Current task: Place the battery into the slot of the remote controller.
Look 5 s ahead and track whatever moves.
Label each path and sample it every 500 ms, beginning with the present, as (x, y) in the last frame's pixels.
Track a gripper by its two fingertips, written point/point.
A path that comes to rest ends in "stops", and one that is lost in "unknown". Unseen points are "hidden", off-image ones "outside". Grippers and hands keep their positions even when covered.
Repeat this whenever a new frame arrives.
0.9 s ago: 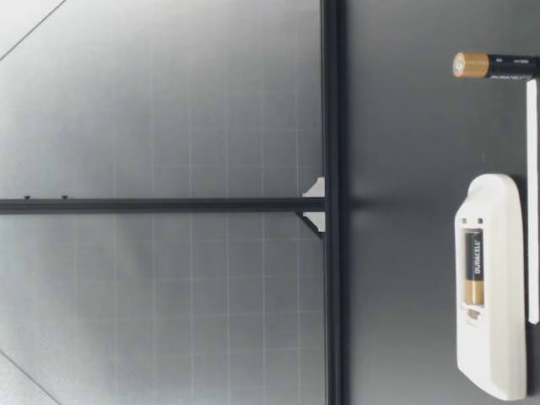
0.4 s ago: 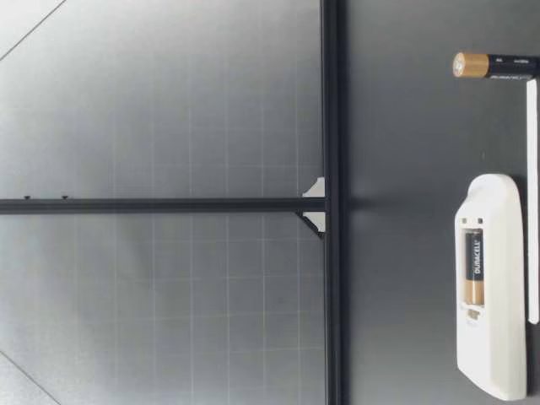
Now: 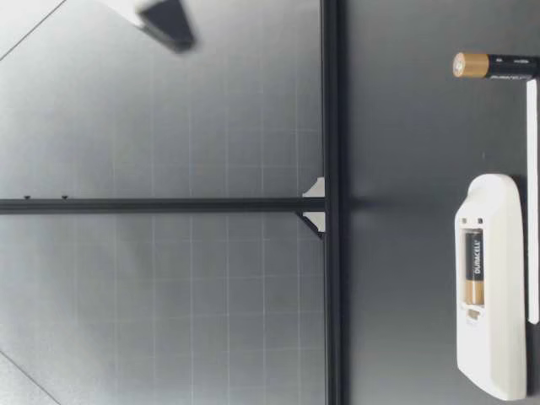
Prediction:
black and copper AA battery: (496, 67) (496, 67) (496, 67) (496, 67) (496, 67) (494, 69) (445, 104) (365, 189) (397, 223) (421, 236) (442, 246)
robot's left gripper: outside outside outside outside outside outside outside outside (382, 380)/(382, 380) (430, 371)/(430, 371) (431, 371)/(431, 371)
robot's right gripper: (151, 50)/(151, 50) (316, 66)/(309, 73) (388, 57)/(359, 75) (438, 66)/(402, 83) (459, 60)/(418, 80) (447, 66)/(431, 74) (390, 103)/(379, 108) (298, 175)/(294, 174) (361, 206)/(354, 204) (380, 218)/(372, 214) (402, 229)/(393, 224)

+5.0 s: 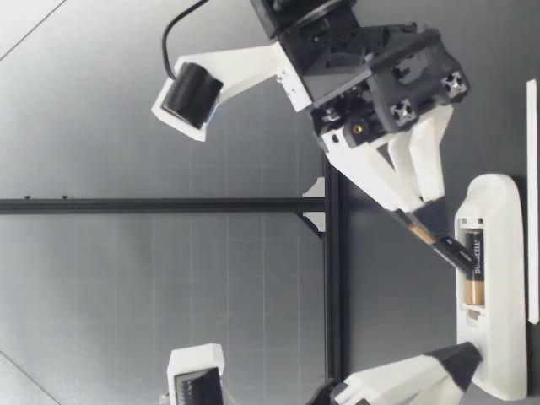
black and copper AA battery: (442, 246) (462, 256) (468, 257) (474, 258) (476, 258) (476, 258) (476, 258) (476, 258) (480, 265) stops
robot's left gripper: (431, 371)/(431, 371) (431, 371)/(431, 371) (431, 372)/(431, 372) (430, 370)/(430, 370) (430, 370)/(430, 370) (430, 370)/(430, 370) (430, 370)/(430, 370) (432, 370)/(432, 370) (432, 370)/(432, 370) (380, 319)/(380, 319) (420, 276)/(420, 276)
robot's right gripper: (402, 229)/(393, 224) (424, 235)/(414, 231) (439, 238)/(428, 234) (445, 248)/(418, 238) (326, 240)/(349, 210) (365, 191)/(367, 189) (401, 205)/(403, 204) (418, 218)/(419, 216) (438, 225)/(440, 223) (360, 190)/(361, 188) (349, 137)/(349, 136)

